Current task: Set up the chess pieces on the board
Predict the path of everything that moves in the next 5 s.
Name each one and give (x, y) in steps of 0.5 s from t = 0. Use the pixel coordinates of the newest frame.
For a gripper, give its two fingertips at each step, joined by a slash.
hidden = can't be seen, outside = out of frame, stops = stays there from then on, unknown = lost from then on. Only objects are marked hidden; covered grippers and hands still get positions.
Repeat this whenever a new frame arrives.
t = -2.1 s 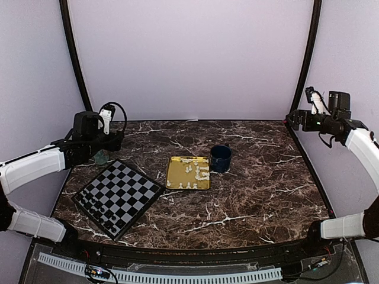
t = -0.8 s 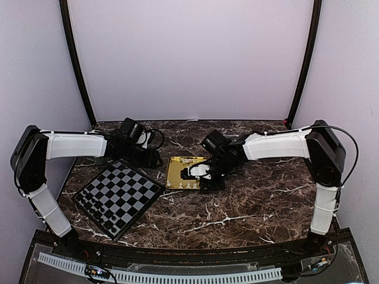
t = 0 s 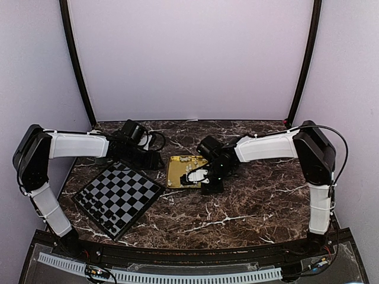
gold tray: (189, 172) (189, 172) (189, 172) (191, 182) (216, 189) (242, 193) (259, 192) stops
white chess pawn: (189, 168) hidden (189, 168) (192, 177) (216, 184) (242, 188) (259, 188) hidden hidden hidden hidden
robot's left gripper: (153, 167)/(164, 167) (154, 167)/(165, 166) (153, 167)/(164, 166) (153, 167)/(165, 167) (154, 168)/(165, 167) (156, 169)/(167, 168) (152, 170)/(165, 169) (118, 173)/(137, 173) (93, 171)/(111, 167) (94, 166)/(110, 160) (96, 166)/(111, 160)
robot's right gripper: (203, 194)/(203, 190) (202, 188)/(201, 181) (203, 190)/(203, 188) (207, 200)/(207, 199) (233, 214)/(233, 214) (261, 211)/(261, 211) (277, 212)/(277, 207) (254, 190)/(254, 180) (243, 190)/(243, 179) stops

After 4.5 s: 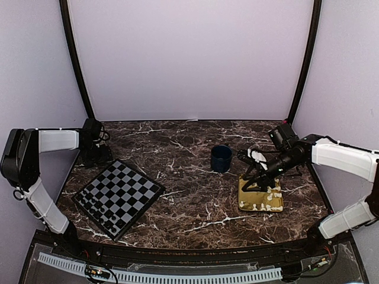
chessboard with black pieces: (118, 198) (118, 198) (118, 198) (118, 198) (118, 198) (126, 194) (137, 189) (149, 186) (159, 187) (169, 193) (174, 197)
robot's left gripper: (94, 165)/(111, 160) (95, 166)/(110, 160) (68, 181)/(83, 166) (66, 190)/(67, 190) (73, 206)/(73, 206) (81, 196)/(81, 195) (96, 182)/(96, 182) (110, 181)/(110, 180) (123, 185)/(124, 184) (135, 192)/(136, 192) (131, 198)/(134, 197)
robot's right gripper: (243, 189)/(244, 179) (243, 190)/(244, 179) (243, 191)/(244, 179) (244, 192)/(244, 180) (243, 193)/(243, 182) (239, 193)/(240, 183) (194, 172)/(197, 164) (180, 179)/(186, 175) (189, 187)/(194, 184) (205, 199)/(210, 195) (210, 201)/(218, 191)

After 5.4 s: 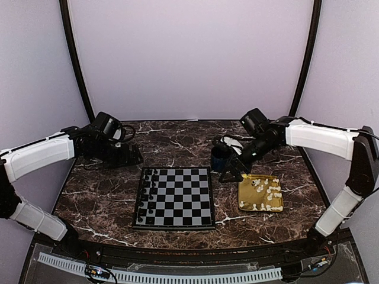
white chess piece: (269, 197) (269, 197) (269, 197) (269, 197) (269, 197) (267, 198) (255, 176) (228, 174) (205, 183) (203, 186) (204, 190)
robot's left gripper: (121, 165)/(143, 160) (139, 127)/(160, 130) (154, 120)/(172, 125) (181, 142)/(192, 147) (187, 144)/(197, 150) (185, 148)/(195, 154) (176, 151)/(187, 157) (149, 148)/(164, 152) (139, 145)/(154, 148) (138, 148)/(153, 151) (138, 149)/(153, 151)
robot's right gripper: (220, 181)/(227, 167) (247, 150)/(260, 133) (267, 170)/(273, 161) (272, 192)/(276, 184) (273, 196)/(275, 191) (269, 197)/(270, 195) (259, 178)/(259, 176) (228, 170)/(229, 169) (206, 182)/(206, 180) (205, 186)/(205, 184) (205, 190)/(205, 187)

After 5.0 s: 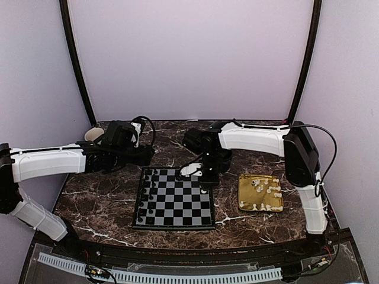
white chess piece: (204, 190) (203, 187) (203, 184) stops
robot's left gripper: (138, 149)/(153, 152) (139, 149)/(154, 152) (139, 150)/(154, 153) (139, 150)/(154, 153) (140, 150)/(155, 153) (159, 145)/(172, 149) (189, 153)/(199, 159) (193, 155)/(203, 161) (193, 155)/(203, 160) (192, 157)/(202, 163) (191, 159)/(201, 164)
robot's right gripper: (205, 190)/(205, 187) (204, 188)/(204, 185) (204, 186)/(204, 182) (205, 184)/(206, 181) (204, 185)/(205, 177) (236, 159)/(239, 151) (270, 183)/(274, 177) (268, 186)/(272, 180) (267, 187)/(270, 182) (268, 190)/(272, 185) (273, 193)/(276, 187)

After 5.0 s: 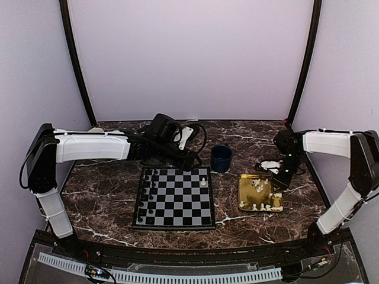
white chess piece: (278, 195) (278, 195) (273, 193) (268, 190) hidden (201, 204) (200, 203) (200, 203) (201, 202) (202, 206) (205, 212)
robot's left gripper: (191, 159)/(201, 164) (191, 160)/(201, 165) (190, 162)/(200, 167) (186, 163)/(196, 168) (177, 151)/(189, 155) (173, 151)/(185, 154) (176, 153)/(187, 158) (198, 179)/(203, 188) (201, 192)/(205, 201) (199, 198)/(201, 200) (205, 209)/(206, 210)
robot's right gripper: (273, 192)/(276, 187) (277, 197)/(278, 192) (275, 197)/(276, 195) (253, 180)/(254, 178) (210, 190)/(211, 187) (198, 204)/(198, 199) (204, 181)/(205, 174) (250, 158)/(254, 151) stops

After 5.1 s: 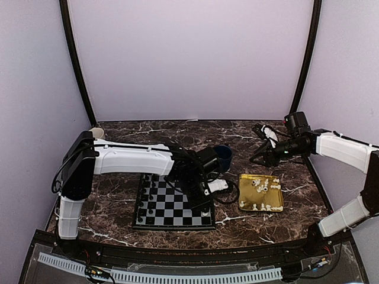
white chess pawn: (260, 189) (260, 189) (260, 189) (260, 189) (260, 189) (260, 189) (260, 189) (258, 190) (243, 189) (214, 179) hidden
robot's left gripper: (206, 209)/(206, 211) (206, 208)/(207, 210) (206, 208)/(207, 211) (209, 203)/(212, 211) (214, 178)/(220, 186) (190, 151)/(199, 155) (191, 151)/(200, 156) (191, 151)/(200, 156) (187, 154)/(196, 159) (147, 147)/(159, 148) (129, 150)/(141, 149)
robot's right gripper: (251, 160)/(254, 153) (251, 161)/(254, 154) (250, 162)/(254, 155) (252, 159)/(256, 153) (258, 175)/(261, 169) (258, 189)/(261, 183) (258, 191)/(262, 186) (257, 191)/(258, 189) (248, 184)/(249, 183) (210, 182)/(210, 180) (193, 214)/(193, 211)

